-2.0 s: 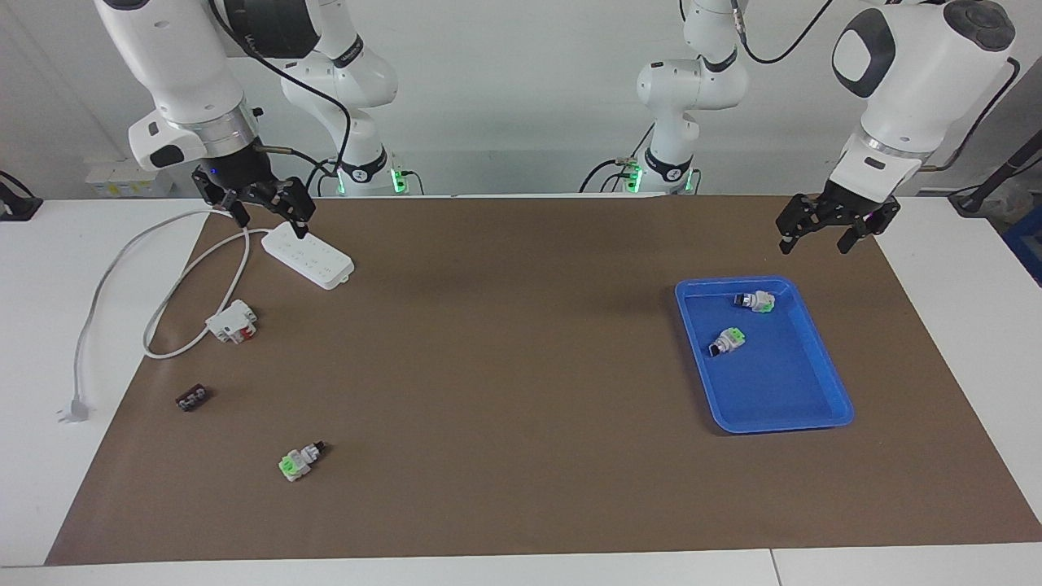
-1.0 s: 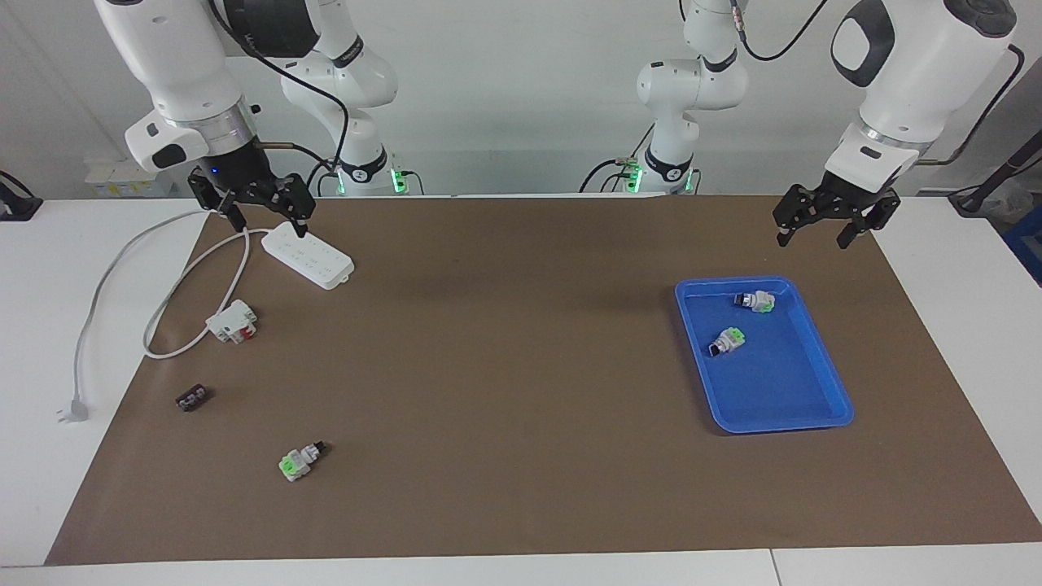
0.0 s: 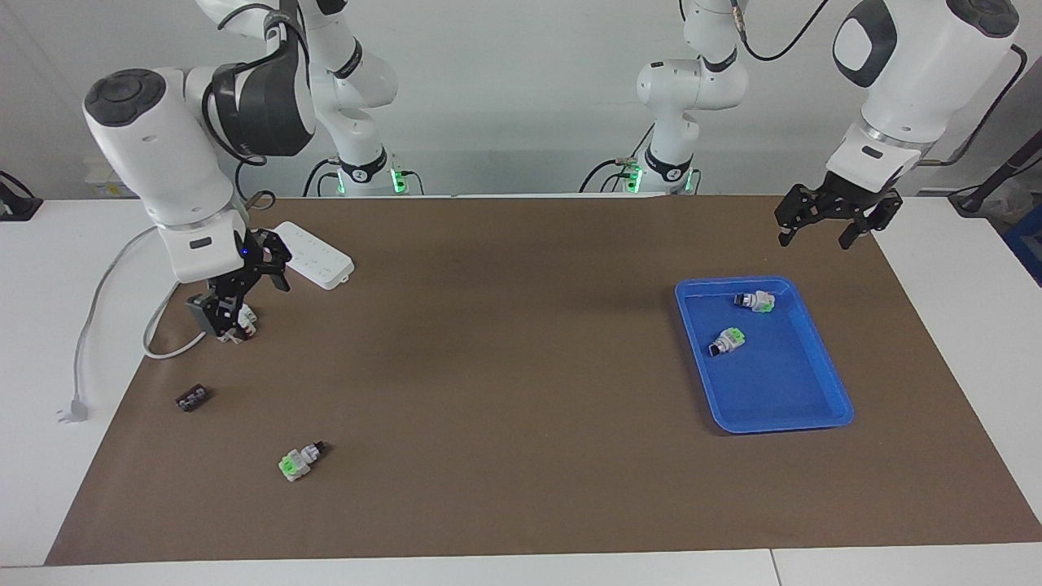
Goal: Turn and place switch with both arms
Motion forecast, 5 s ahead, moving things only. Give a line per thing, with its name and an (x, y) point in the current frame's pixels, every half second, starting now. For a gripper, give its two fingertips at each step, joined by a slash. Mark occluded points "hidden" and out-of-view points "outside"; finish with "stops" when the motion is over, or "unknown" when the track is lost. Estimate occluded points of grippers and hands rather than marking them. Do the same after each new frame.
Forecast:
green and white rotary switch: (301, 461) (301, 461) (301, 461) (301, 461) (302, 460) (303, 459) (303, 458) (309, 440) (341, 400) (413, 329) (454, 287)
robot's left gripper: (785, 242)/(842, 244) (789, 243)/(845, 244) (787, 244)/(842, 245) (782, 245)/(836, 247) (779, 244)/(834, 246) (777, 244)/(831, 246) (774, 243)/(828, 246) (758, 241)/(807, 247) (713, 255)/(752, 265) (638, 261)/(670, 277) (573, 250)/(602, 270)
robot's right gripper: (243, 335)/(282, 291) (276, 385)/(274, 337) (298, 417)/(272, 378) (294, 445)/(264, 412) (301, 472)/(271, 441) (304, 485)/(281, 451) (301, 480)/(283, 448) (303, 466)/(297, 448) (335, 421)/(334, 401) (409, 343)/(407, 323) (469, 299)/(466, 279)

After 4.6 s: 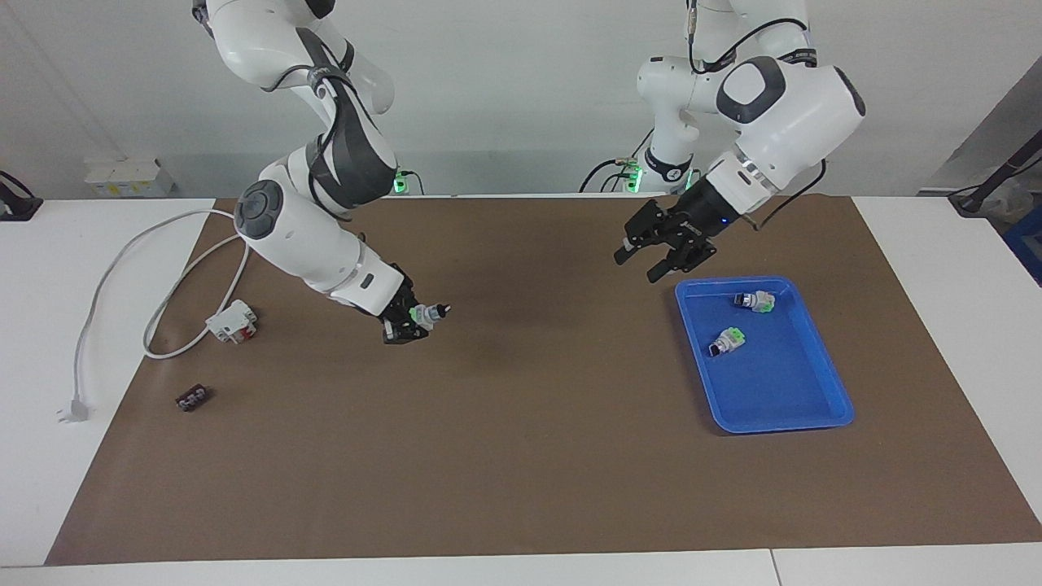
green and white rotary switch: (428, 314) (460, 279) (493, 244) (519, 215) stops
robot's left gripper: (619, 261)/(649, 277) (570, 249)/(598, 270) (551, 235)/(572, 257) (563, 198)/(580, 221) (562, 188)/(577, 211) (548, 201)/(563, 223) (538, 203)/(552, 223) (539, 204)/(551, 222) (536, 204)/(546, 219) (537, 205)/(544, 215) (541, 210)/(541, 211)
robot's right gripper: (424, 336)/(422, 316) (477, 287)/(474, 267) (510, 250)/(506, 231) (516, 237)/(512, 218) stops

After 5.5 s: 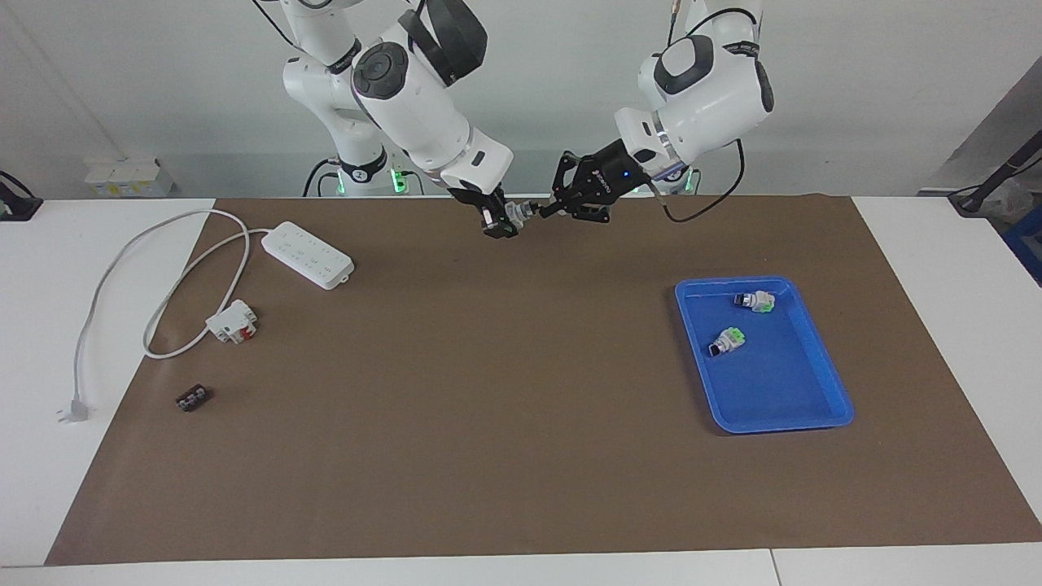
robot's left gripper: (542, 212)/(542, 213) (544, 214)/(546, 215) (548, 202)/(565, 223) (533, 202)/(548, 220) (536, 206)/(548, 219) (537, 208)/(547, 221) (536, 210)/(540, 214) stops

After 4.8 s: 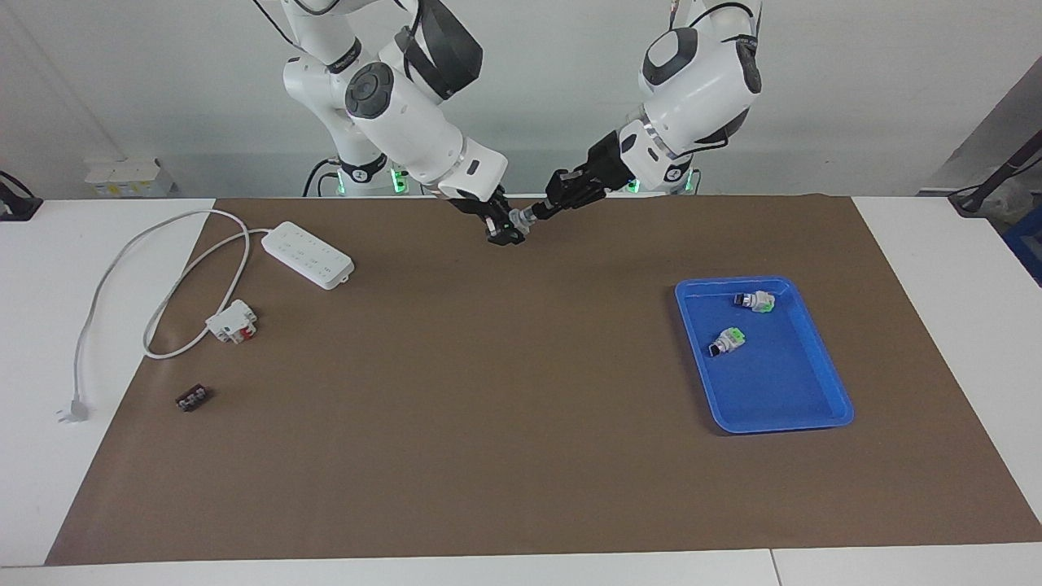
green and white rotary switch: (519, 218) (521, 216) (522, 216) (525, 218) (545, 233) (591, 265) (665, 290) (743, 301) (760, 302) (761, 304) (758, 315)
robot's left gripper: (538, 214)/(541, 214) (540, 213)/(542, 212) (542, 214)/(542, 210) (547, 215)/(546, 210) (563, 224)/(562, 220) (602, 251)/(601, 247) (683, 281)/(683, 278) (765, 291)/(767, 289) (774, 293)/(778, 291) (769, 299)/(773, 297) (779, 306)/(794, 301)
robot's right gripper: (519, 241)/(515, 223) (520, 239)/(516, 221) (521, 239)/(516, 222) (524, 240)/(519, 222) (524, 244)/(518, 217) (512, 252)/(505, 212) (469, 279)/(472, 238) (420, 287)/(443, 244) (365, 283)/(412, 247) (294, 283)/(358, 265) (270, 261)/(333, 261)

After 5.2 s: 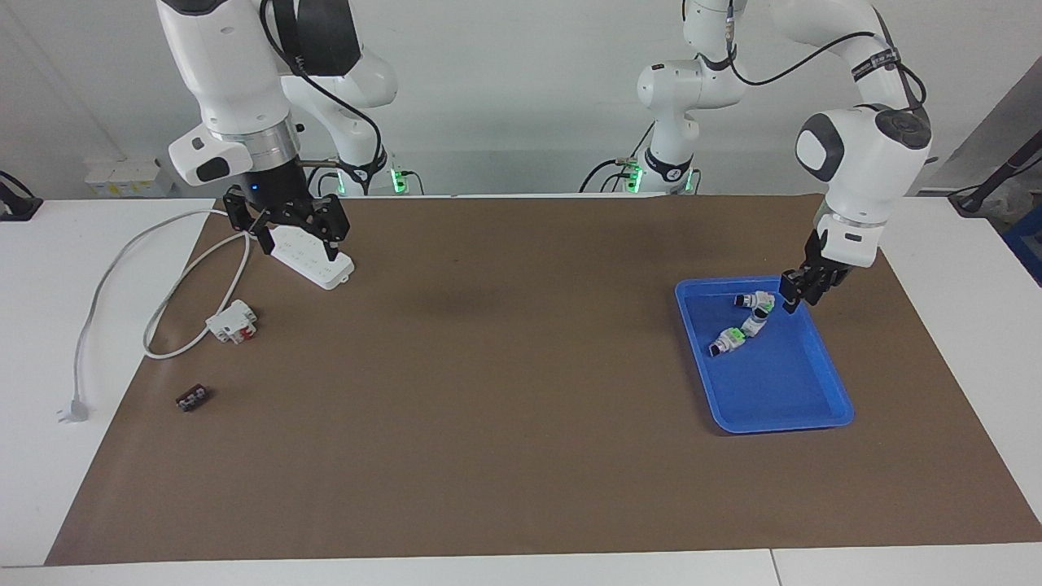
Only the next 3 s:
robot's left gripper: (790, 309)/(810, 302) (807, 291)/(830, 283) (792, 254)/(823, 248) (794, 231)/(846, 225) (804, 233)/(857, 227) (792, 232)/(843, 227) (795, 234)/(848, 228)
robot's right gripper: (272, 251)/(331, 257) (279, 238)/(335, 246) (282, 228)/(338, 237) (280, 229)/(337, 235) stops

